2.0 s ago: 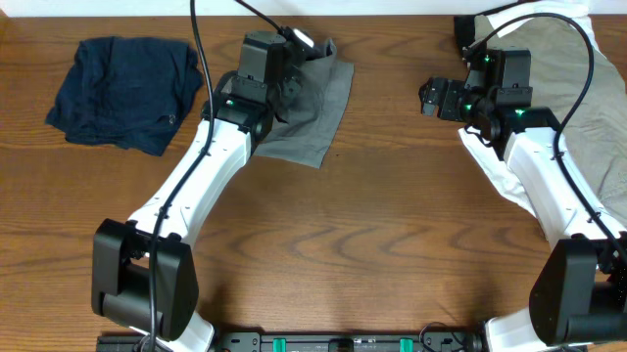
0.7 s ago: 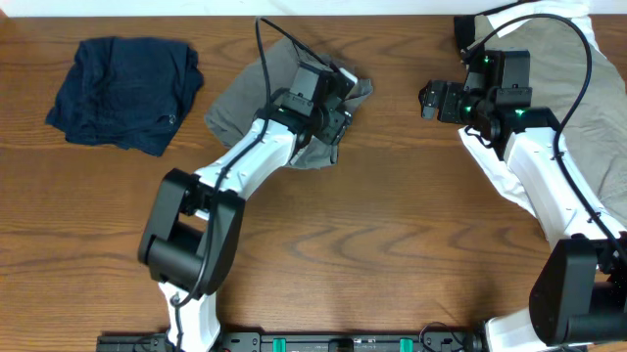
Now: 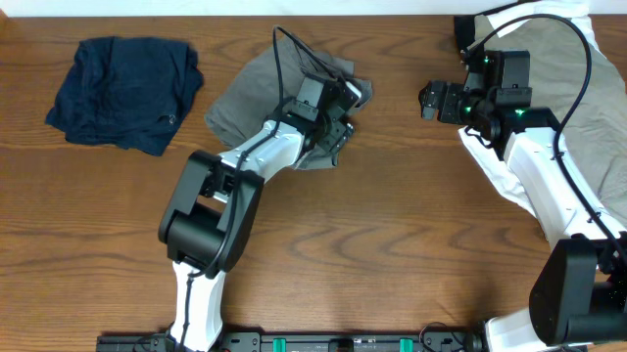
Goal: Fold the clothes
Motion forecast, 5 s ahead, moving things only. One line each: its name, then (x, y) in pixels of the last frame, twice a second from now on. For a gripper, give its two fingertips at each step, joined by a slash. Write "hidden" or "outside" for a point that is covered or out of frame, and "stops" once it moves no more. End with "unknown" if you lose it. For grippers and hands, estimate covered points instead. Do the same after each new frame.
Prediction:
folded grey shorts: (284, 106) (280, 101) (271, 96) (262, 95) (253, 105) (260, 111) (270, 105) (284, 73) (211, 39) (88, 39) (93, 49)
robot's left gripper: (325, 107)/(349, 129) (319, 100)/(341, 127) (313, 98)/(326, 116) (310, 108)/(312, 110) (298, 112)/(300, 113) (294, 94)/(296, 95) (279, 79)/(280, 79) (266, 24)/(268, 25) outside outside outside

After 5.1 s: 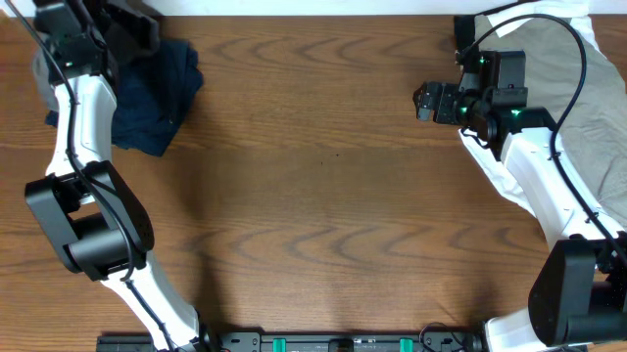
folded grey shorts: (94, 51) (110, 68) (116, 70) (123, 73) stops
robot's left gripper: (62, 2)/(64, 3) (110, 46)/(131, 58) (146, 36)/(187, 54) (105, 24)/(149, 21) (126, 44)/(165, 40) (138, 49)/(176, 47) (124, 24)/(169, 27) (81, 66)/(127, 65) (85, 77)/(129, 74) (34, 13)/(95, 9) (61, 21)/(121, 11)
robot's right gripper: (415, 95)/(457, 99) (410, 93)/(453, 97) (403, 94)/(446, 96) (403, 95)/(446, 97) (403, 97)/(446, 97) (403, 97)/(446, 98) (402, 97)/(446, 98) (401, 97)/(444, 98) (401, 94)/(444, 93) (407, 54)/(455, 43) (417, 30)/(473, 12)

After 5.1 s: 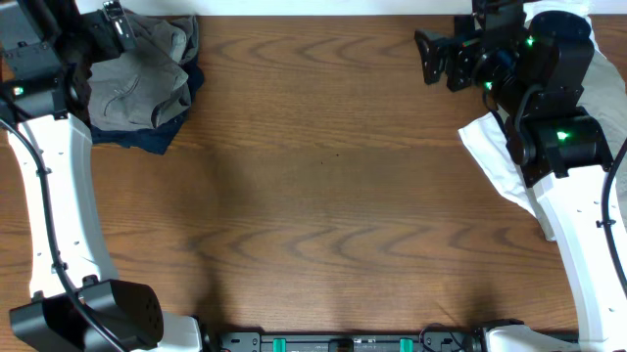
robot's left gripper: (61, 21)/(121, 11) (61, 21)/(121, 11) (61, 21)/(121, 11) (61, 21)/(121, 11) (61, 21)/(121, 11) (61, 21)/(121, 11) (61, 21)/(121, 11) (63, 32)/(122, 21) (127, 49)/(183, 48) (176, 141)/(229, 149) (191, 191)/(241, 201)
robot's right gripper: (416, 36)/(472, 18) (432, 116)/(487, 102) (490, 140)/(560, 135) (471, 171)/(532, 168) (466, 188)/(524, 187) (463, 195)/(519, 194) stops

